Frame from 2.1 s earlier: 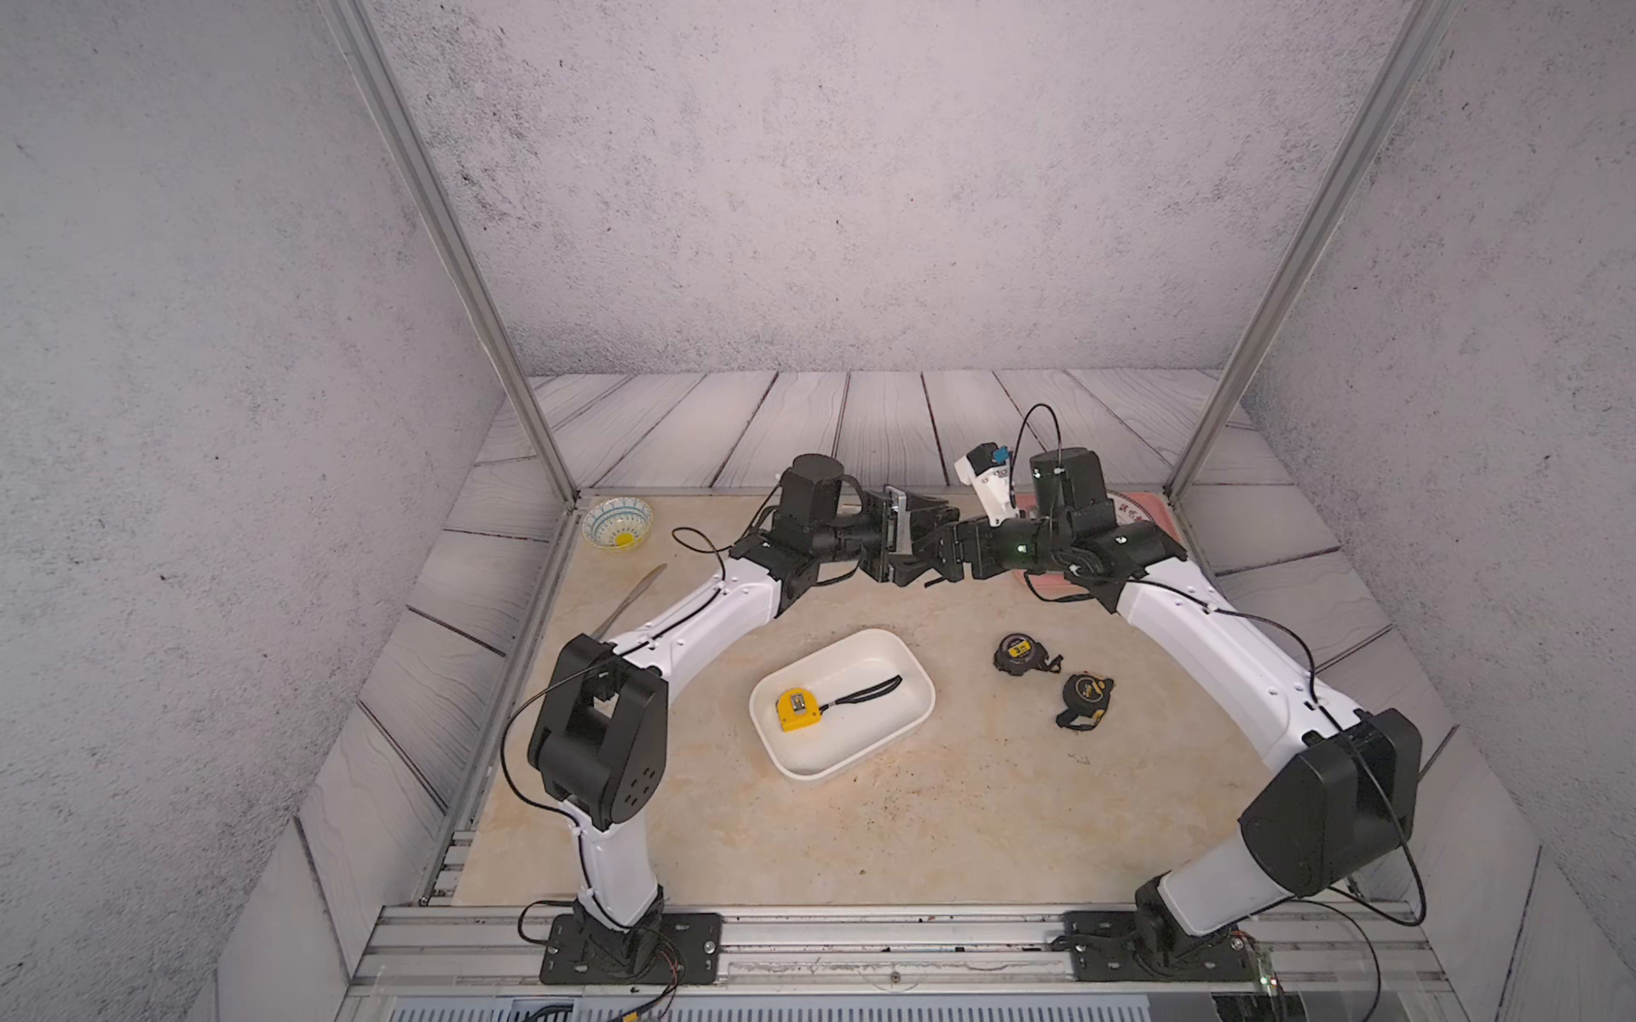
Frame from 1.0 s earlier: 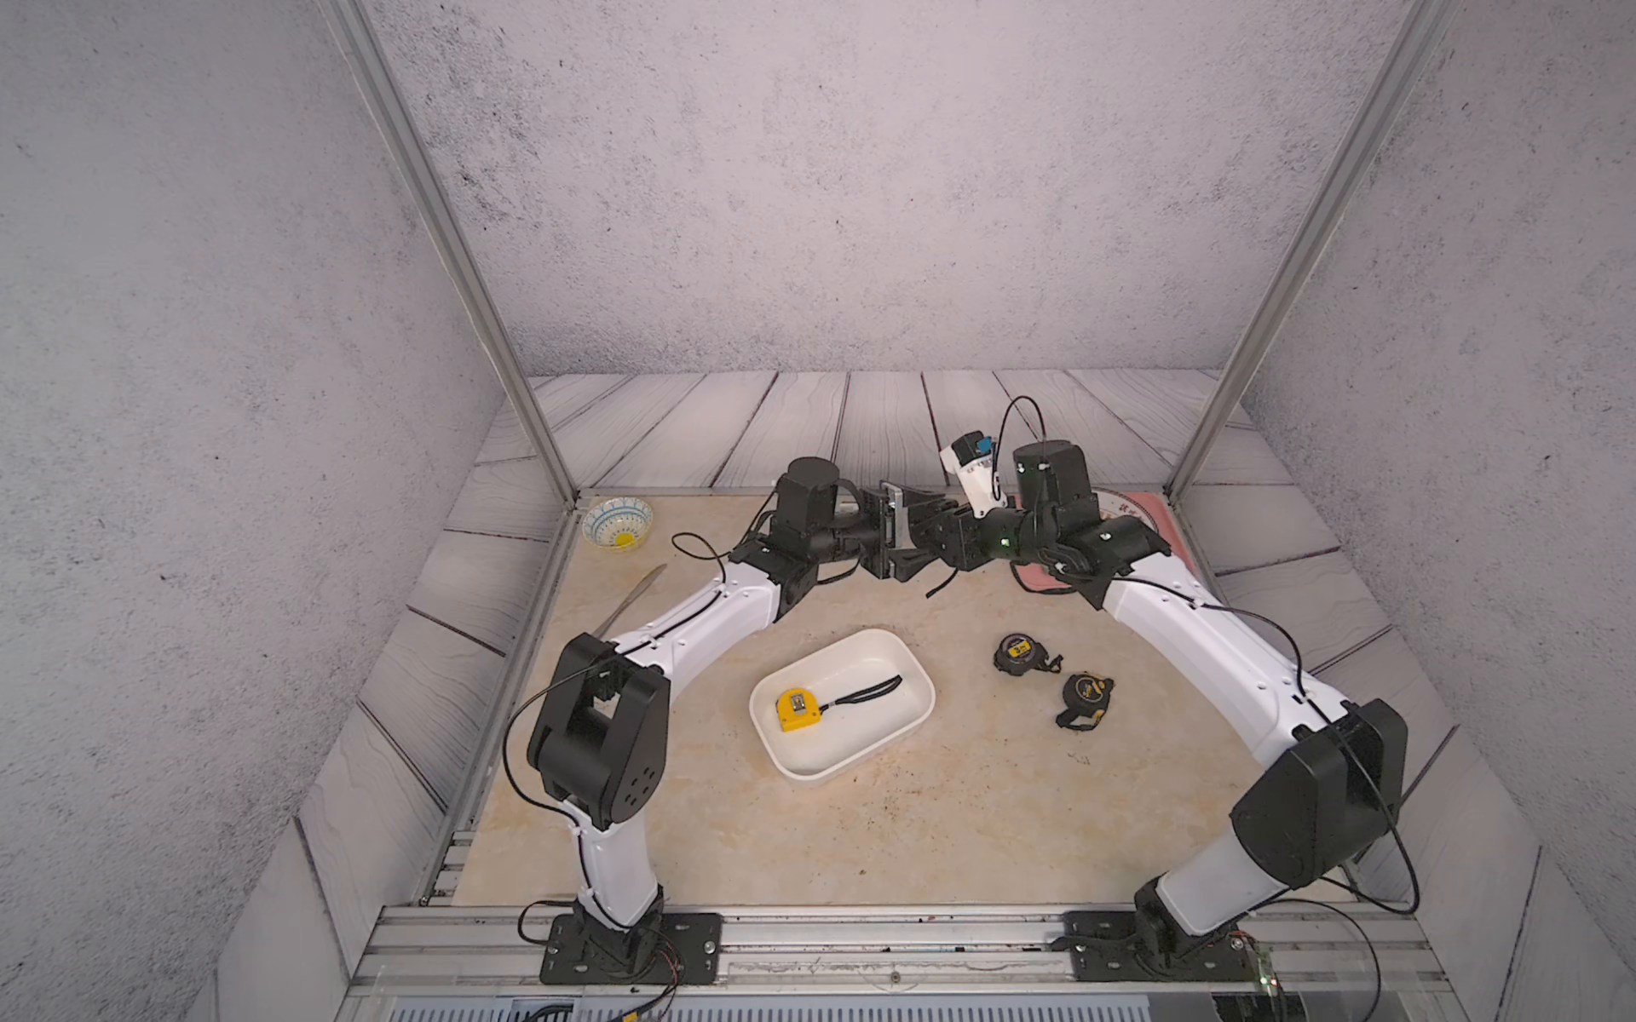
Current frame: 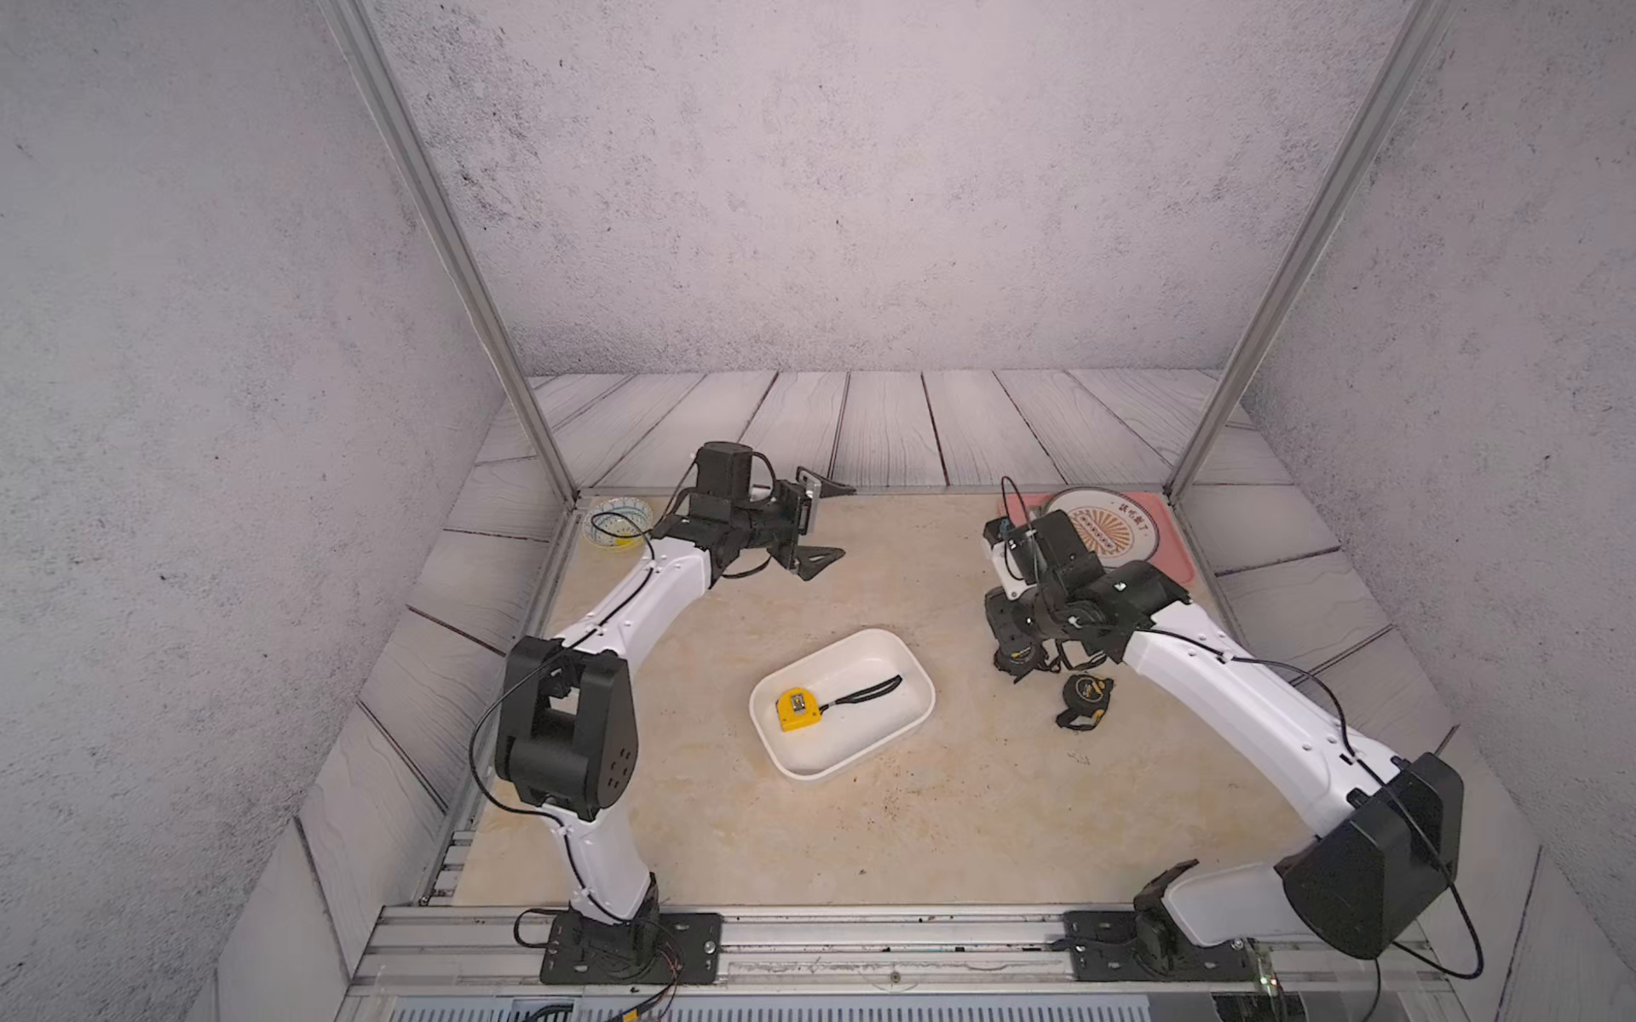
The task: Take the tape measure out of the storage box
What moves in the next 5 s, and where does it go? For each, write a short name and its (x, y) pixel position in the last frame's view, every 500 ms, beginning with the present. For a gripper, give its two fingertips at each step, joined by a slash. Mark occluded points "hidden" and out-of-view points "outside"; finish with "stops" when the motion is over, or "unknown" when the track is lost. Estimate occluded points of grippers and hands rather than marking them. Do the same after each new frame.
black tape measure: (1015, 629) (1013, 688) (1017, 716) (1027, 740) stops
robot's left gripper: (844, 550)/(855, 491) (810, 562)/(837, 509) (799, 577)/(830, 527) (794, 586)/(827, 537) (794, 587)/(827, 539) (795, 587)/(828, 539) (795, 587)/(828, 539) (792, 589)/(828, 541) (773, 628)/(830, 605) (766, 692)/(826, 684) (799, 695)/(855, 683)
robot's right gripper: (992, 619)/(1018, 609) (1011, 676)/(1036, 661) (1028, 705)/(1051, 691) (1028, 748)/(1053, 736) (1037, 743)/(1064, 738) (1034, 742)/(1061, 736) (1014, 743)/(1067, 731) (993, 731)/(1055, 717) (995, 611)/(1066, 607) (1003, 603)/(1074, 597) (1007, 628)/(1077, 618)

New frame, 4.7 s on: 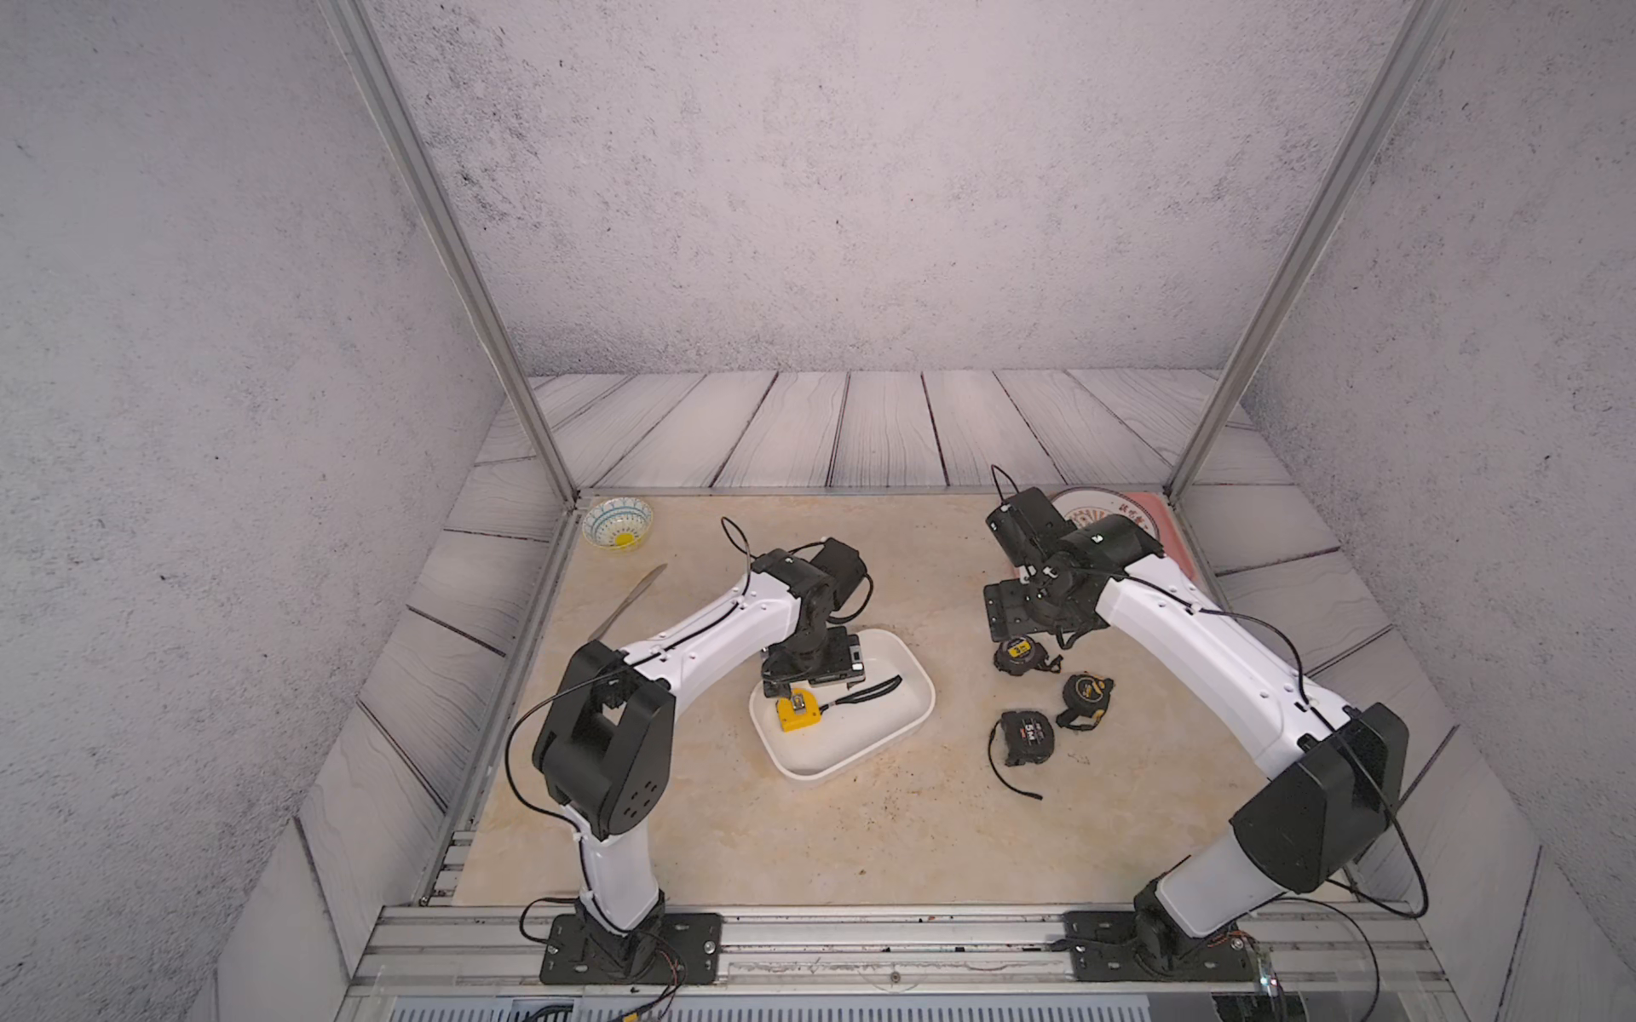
yellow tape measure: (798, 708) (798, 708) (798, 708) (798, 708) (798, 708) (800, 708) (802, 710) (828, 664) (865, 611) (903, 557) (920, 547)
robot's left gripper: (790, 694)/(848, 684) (794, 700)/(850, 685) (789, 709)/(840, 686) (780, 712)/(830, 688) (769, 721)/(819, 698) (776, 722)/(825, 702) (781, 719)/(817, 704) (811, 670)/(849, 654) (865, 586)/(895, 558) (913, 555)/(924, 515) (925, 568)/(931, 525)
robot's right gripper: (1003, 622)/(1073, 613) (1007, 631)/(1076, 622) (1015, 641)/(1084, 630) (1020, 639)/(1089, 629) (1021, 638)/(1091, 629) (1022, 637)/(1092, 628) (1024, 636)/(1094, 628) (1019, 634)/(1088, 627) (993, 600)/(1054, 603) (956, 571)/(1002, 569) (915, 564)/(957, 554)

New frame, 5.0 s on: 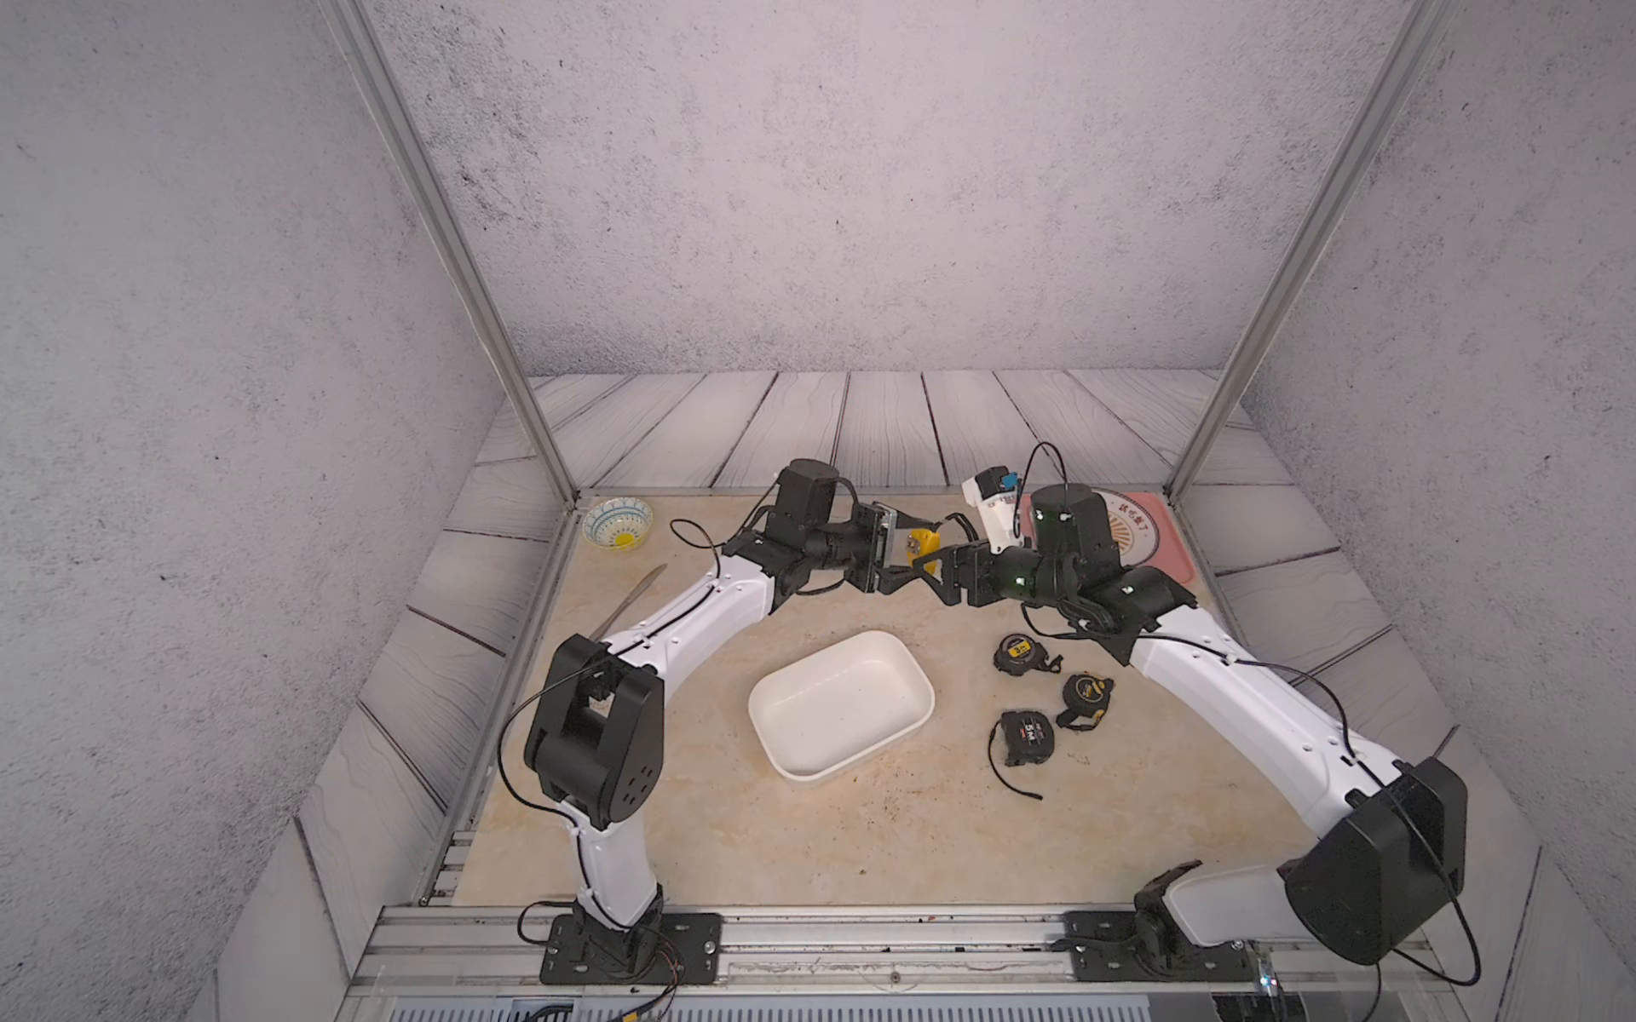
yellow tape measure: (920, 547) (923, 549) (925, 547) (944, 553) (1014, 579) (1005, 580) (982, 595) (969, 629) stops
robot's left gripper: (925, 568)/(931, 525) (931, 570)/(938, 526) (929, 570)/(936, 526) (921, 564)/(930, 502) (868, 562)/(884, 499) (812, 582)/(847, 527) (782, 584)/(822, 531) stops
robot's right gripper: (915, 564)/(957, 554) (906, 562)/(947, 551) (912, 545)/(928, 541) (922, 541)/(934, 538) (1006, 570)/(1022, 568) (1000, 579)/(1015, 575) (980, 596)/(993, 591) (966, 632)/(978, 627) (965, 636)/(978, 631) (952, 643)/(986, 631) (944, 639)/(995, 621)

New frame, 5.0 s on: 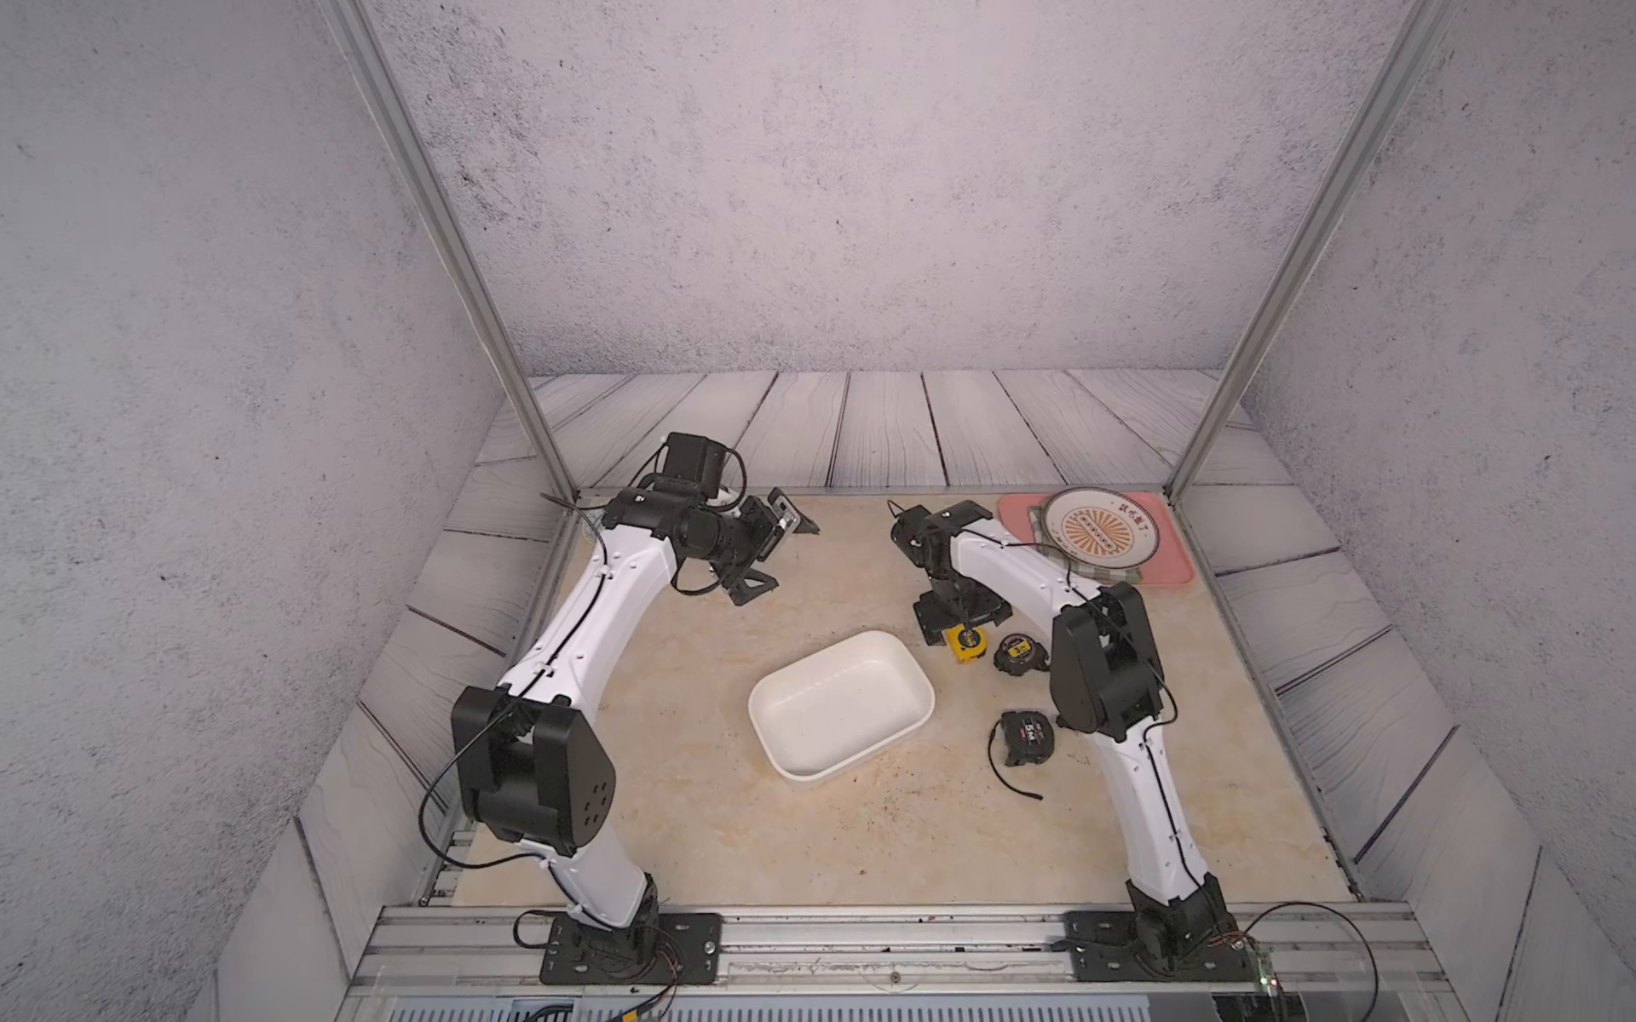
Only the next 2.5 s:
robot's left gripper: (775, 581)/(815, 528) (732, 544)/(789, 519) (641, 590)/(705, 580) (611, 615)/(675, 614) (589, 599)/(646, 588) (628, 640)/(686, 634)
robot's right gripper: (944, 639)/(995, 621) (970, 583)/(1037, 569) (1022, 643)/(1088, 633) (1071, 652)/(1136, 654) (1076, 623)/(1136, 628) (1069, 617)/(1132, 621)

